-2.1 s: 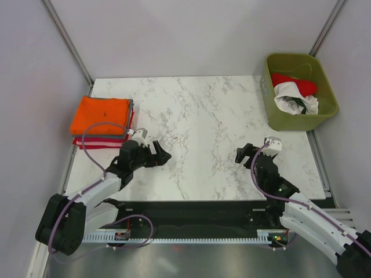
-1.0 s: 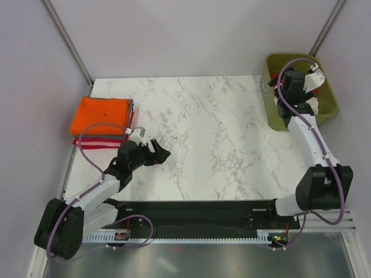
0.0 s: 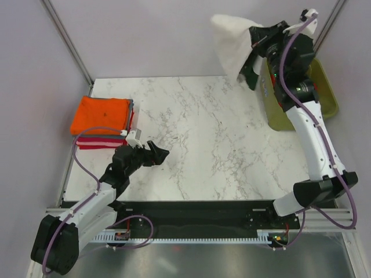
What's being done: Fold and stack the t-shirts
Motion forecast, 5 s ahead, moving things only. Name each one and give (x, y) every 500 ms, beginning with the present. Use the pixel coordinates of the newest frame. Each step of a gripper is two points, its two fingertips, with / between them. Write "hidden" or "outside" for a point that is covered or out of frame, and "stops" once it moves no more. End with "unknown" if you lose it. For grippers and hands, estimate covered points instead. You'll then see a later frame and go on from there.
cream and green printed t-shirt: (238, 49) (228, 153) (238, 168) (238, 168) (238, 168) (238, 168) (229, 160) (216, 149) (201, 145) (203, 143) (203, 139)
robot's left gripper: (155, 151)/(168, 151) (154, 152)/(167, 151) (157, 154)/(170, 154) (163, 156)/(174, 156) (196, 145)/(207, 142) (215, 143)/(221, 141) (212, 134)/(212, 134) (198, 89)/(198, 89) (178, 90)/(178, 90) (172, 91)/(172, 91) (161, 95)/(161, 95)
robot's right gripper: (254, 28)/(254, 28) (240, 86)/(255, 94) (237, 126)/(254, 132) (239, 144)/(254, 150) (237, 153)/(251, 158) (237, 153)/(249, 158) (233, 160)/(246, 165) (219, 170)/(232, 172) (198, 185)/(208, 180) (194, 193)/(202, 188) (206, 172)/(206, 172)

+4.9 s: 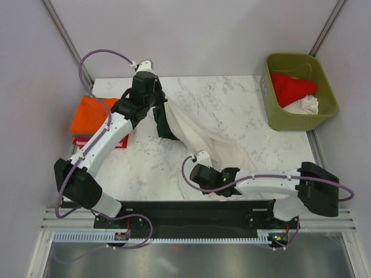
cream and green printed t-shirt: (202, 142) (210, 129) (196, 130) (198, 157) (199, 151) (198, 132) stops
robot's left gripper: (164, 94)/(164, 94) (150, 93)/(150, 93) (109, 82)/(109, 82) (144, 99)/(144, 99) (152, 89)/(152, 89) (139, 99)/(153, 88) (131, 125)/(145, 115) (130, 151)/(144, 141) (133, 162)/(147, 152) (134, 165)/(148, 155) (132, 169)/(145, 157)
robot's right gripper: (203, 184)/(203, 184) (250, 102)/(250, 102) (301, 99)/(301, 99) (275, 99)/(275, 99) (260, 90)/(260, 90) (250, 94)/(259, 101) (249, 127)/(256, 133) (258, 149)/(265, 155) (259, 161)/(264, 166) (257, 165)/(262, 170) (258, 166)/(258, 166)

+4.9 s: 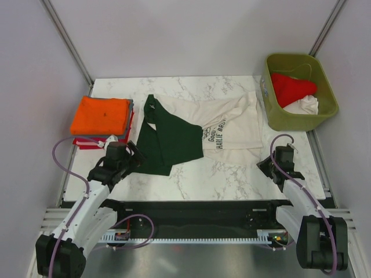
cream and green printed t-shirt: (198, 132) (199, 132) (201, 133) (201, 133) (201, 133) (201, 131) (197, 124) (194, 114) (208, 134) (208, 156) (196, 87)
robot's left gripper: (132, 168)/(145, 157) (130, 174)/(141, 164) (133, 171)/(137, 167) (136, 166)/(136, 166) (137, 164)/(137, 164) (136, 163)/(136, 163) (132, 130)/(132, 130) (92, 67)/(92, 67) (78, 70)/(78, 70) (129, 97)/(129, 97) outside
robot's right gripper: (257, 164)/(259, 166) (264, 164)/(264, 164) (266, 162)/(266, 162) (262, 163)/(266, 167) (260, 162)/(263, 166) (262, 164)/(262, 164) (266, 128)/(266, 128) (288, 69)/(288, 69) (327, 80)/(327, 80) (270, 102)/(270, 102) (276, 22)/(276, 22)

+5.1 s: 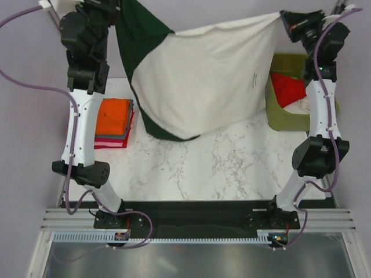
cream and green printed t-shirt: (194, 72) (180, 55) (188, 87) (187, 81) (192, 99) (198, 120) (202, 127) (202, 127) (200, 123) stops
robot's left gripper: outside outside (135, 61)/(135, 61) (123, 45)/(123, 45) (127, 85)/(127, 85) (130, 125)/(130, 125) (134, 134)/(134, 134) (139, 120)/(139, 120) (141, 100)/(141, 100) (144, 91)/(144, 91) (145, 86)/(145, 86)
robot's right gripper: (283, 13)/(283, 13) (273, 34)/(273, 34) (257, 84)/(257, 84) (270, 60)/(270, 60) (269, 91)/(269, 91) (270, 136)/(270, 136) (264, 158)/(264, 158) (264, 159)/(264, 159) (268, 144)/(268, 144) (266, 136)/(266, 136) (266, 131)/(266, 131)

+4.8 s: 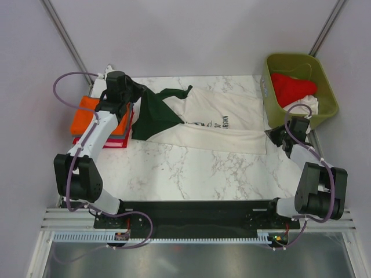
robot's left gripper: (145, 87)/(145, 87) (149, 85)/(149, 85) (153, 88)/(159, 80) (152, 108)/(159, 99) (141, 134)/(146, 126) (140, 141)/(144, 134) (144, 148)/(150, 139) (145, 144)/(148, 138) (142, 141)/(142, 141) (129, 110)/(129, 110) (82, 83)/(82, 83)
robot's right gripper: (266, 132)/(266, 132) (265, 130)/(265, 130) (263, 125)/(267, 133) (262, 147)/(265, 154) (261, 146)/(263, 153) (271, 148)/(271, 148) (274, 150)/(274, 150) (273, 150)/(273, 150) (272, 149)/(272, 149) (281, 111)/(281, 111) (309, 72)/(309, 72)

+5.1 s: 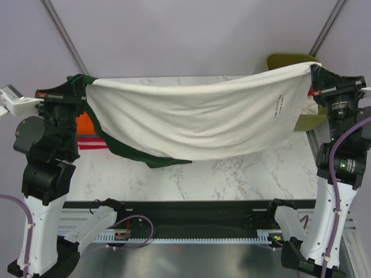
cream and green printed t-shirt: (197, 119) (196, 119) (188, 68) (192, 84) (193, 95) (194, 100) (196, 109) (197, 119) (198, 129) (198, 131) (199, 137)
robot's left gripper: (81, 74)/(81, 74) (127, 65)/(127, 65) (97, 5)/(97, 5) (132, 79)/(132, 79) (133, 90)/(133, 90) (138, 92)/(138, 92) (139, 109)/(139, 109) (138, 136)/(138, 136) (135, 159)/(135, 159) (130, 162)/(130, 162) (125, 170)/(134, 155)
robot's right gripper: (315, 65)/(315, 65) (279, 67)/(279, 67) (286, 7)/(286, 7) (259, 78)/(259, 78) (256, 88)/(256, 88) (261, 91)/(261, 91) (266, 110)/(266, 110) (266, 136)/(266, 136) (269, 155)/(269, 155) (273, 160)/(273, 160) (276, 153)/(282, 160)

